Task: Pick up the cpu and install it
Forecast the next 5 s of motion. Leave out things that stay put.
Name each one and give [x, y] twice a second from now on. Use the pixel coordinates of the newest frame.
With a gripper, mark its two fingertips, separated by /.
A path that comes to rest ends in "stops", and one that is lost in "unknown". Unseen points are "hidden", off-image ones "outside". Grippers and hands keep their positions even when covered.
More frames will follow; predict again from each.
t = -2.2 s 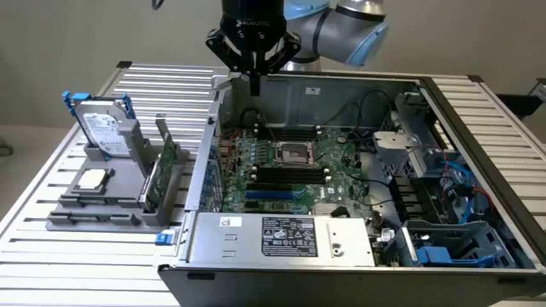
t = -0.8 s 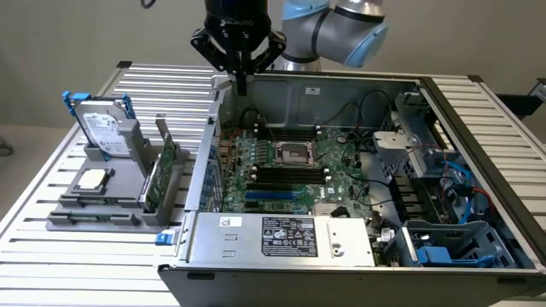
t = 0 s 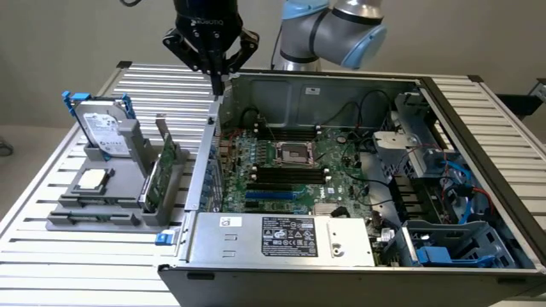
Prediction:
gripper: [220, 93]/[220, 93] [206, 94]/[206, 94] [192, 94]/[191, 94] [177, 95]/[177, 95] [163, 97]/[162, 96] [148, 98]/[148, 98] [134, 99]/[133, 99] [119, 100]/[119, 100] [105, 101]/[105, 101] [91, 103]/[90, 103] [77, 104]/[76, 104]

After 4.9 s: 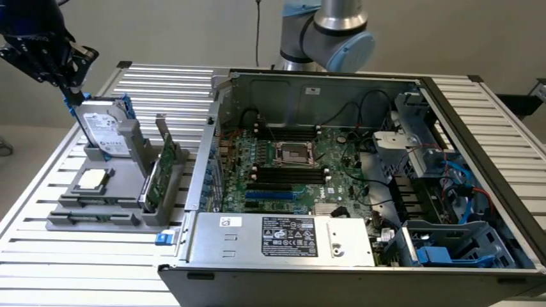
gripper: [80, 103]/[79, 103] [68, 104]/[68, 104] [68, 104]/[68, 104] [68, 104]/[68, 104] [68, 104]/[68, 104] [73, 105]/[61, 104] [75, 107]/[51, 105] [76, 113]/[49, 110] [77, 118]/[48, 116] [77, 124]/[49, 123] [78, 129]/[49, 128]

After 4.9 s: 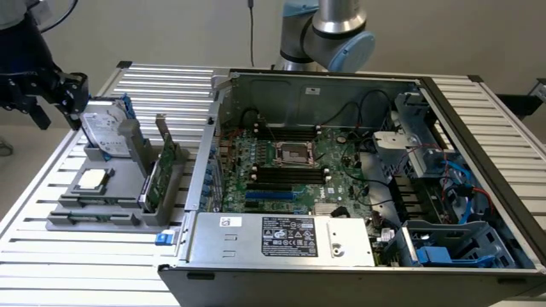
gripper: [78, 128]/[49, 127] [78, 133]/[49, 133] [79, 137]/[50, 137] [80, 140]/[51, 140] [81, 143]/[51, 143] [82, 145]/[48, 146] [83, 149]/[50, 150] [85, 153]/[52, 154] [87, 157]/[54, 158] [89, 160]/[57, 161] [91, 163]/[60, 164]

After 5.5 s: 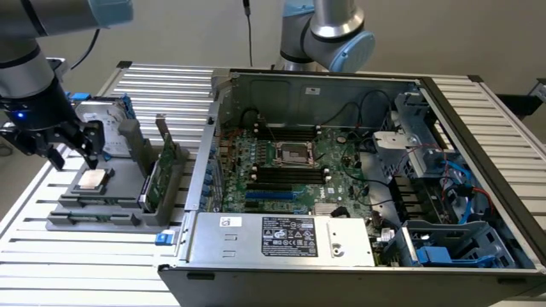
gripper: [94, 167]/[63, 167] [97, 170]/[66, 170] [99, 173]/[69, 173] [101, 176]/[72, 176] [103, 178]/[74, 178] [105, 178]/[73, 178] [104, 178]/[72, 177] [105, 178]/[73, 178] stops

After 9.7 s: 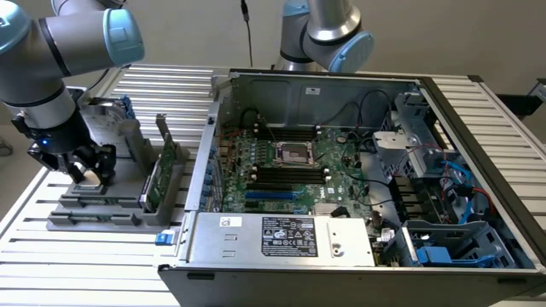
square silver CPU: [91, 178] [91, 178] [90, 178] [89, 177] [87, 174] [84, 169] [80, 165] [75, 156] [71, 148] [68, 140] [66, 133]
gripper: [105, 182]/[82, 181] [105, 182]/[82, 181] [104, 181]/[81, 180] [104, 180]/[80, 179] [103, 178]/[79, 177] [101, 175]/[77, 173] [96, 168]/[72, 167] [92, 160]/[66, 159] [86, 152]/[60, 150] [82, 143]/[55, 141] [85, 134]/[57, 132]

